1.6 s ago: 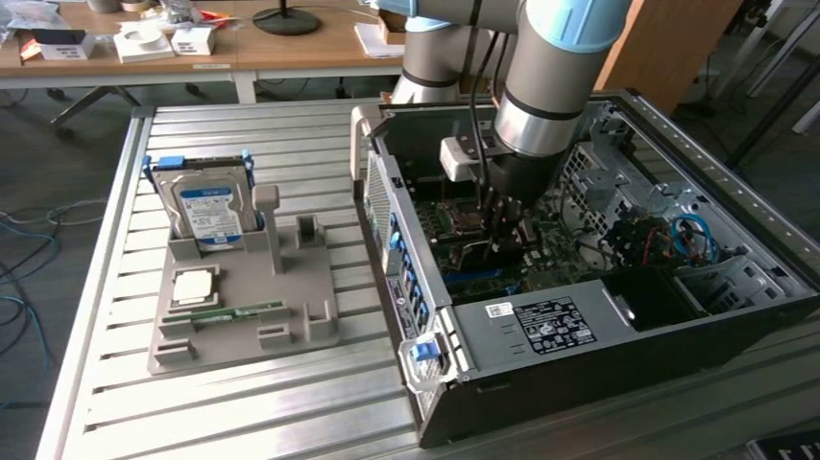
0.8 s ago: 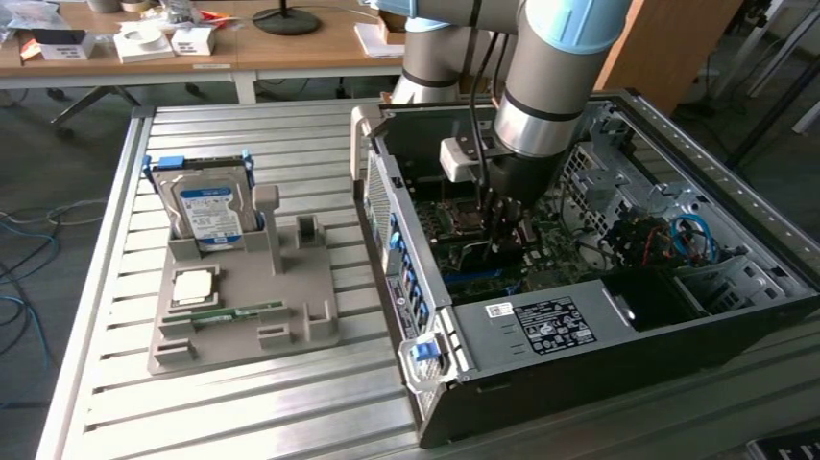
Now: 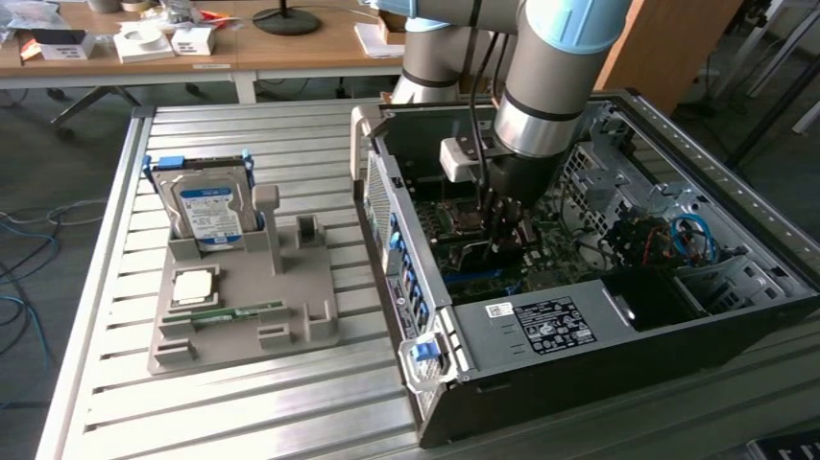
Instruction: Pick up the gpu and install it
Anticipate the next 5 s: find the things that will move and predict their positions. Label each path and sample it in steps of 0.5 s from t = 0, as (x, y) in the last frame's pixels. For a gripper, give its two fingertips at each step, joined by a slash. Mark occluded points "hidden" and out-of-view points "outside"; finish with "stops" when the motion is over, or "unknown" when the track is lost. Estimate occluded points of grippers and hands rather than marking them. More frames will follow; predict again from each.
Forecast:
gripper: (489, 246)/(493, 256) (489, 246)/(494, 256) (488, 244)/(495, 257) (490, 238)/(497, 252) (492, 231)/(499, 245) (495, 224)/(502, 237) (497, 217)/(505, 231) (500, 210)/(507, 223) (502, 203)/(510, 216) (504, 197)/(512, 211) (506, 192)/(514, 206)

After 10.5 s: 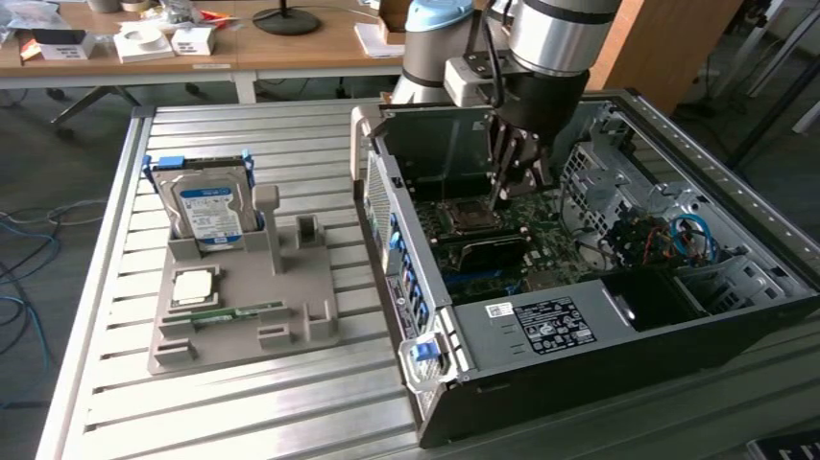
gripper: (499, 206)/(500, 206) (494, 205)/(494, 206) (491, 206)/(491, 206) (490, 208)/(490, 208) (489, 209)/(490, 209) (489, 210)/(489, 211) (489, 210)/(489, 211) (488, 212)/(489, 213) (487, 217)/(487, 217) stops

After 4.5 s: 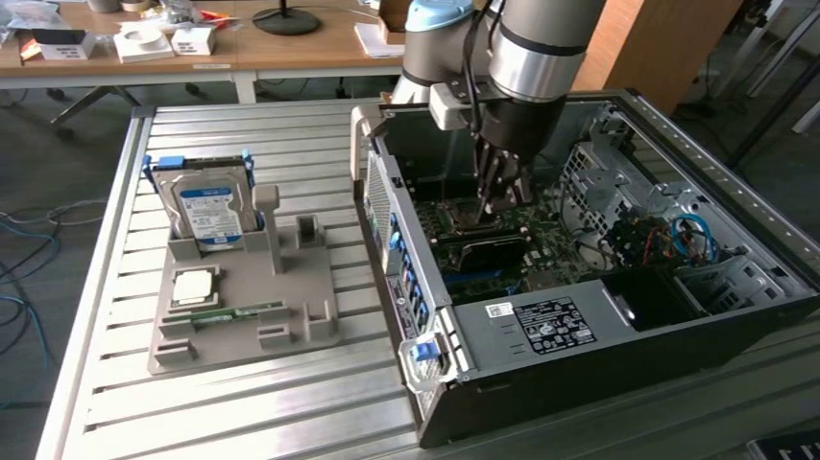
gripper: (486, 219)/(486, 219) (483, 220)/(483, 220) (482, 224)/(482, 224) (481, 227)/(481, 227) (480, 226)/(480, 226) (479, 229)/(479, 229) (478, 230)/(478, 230) stops

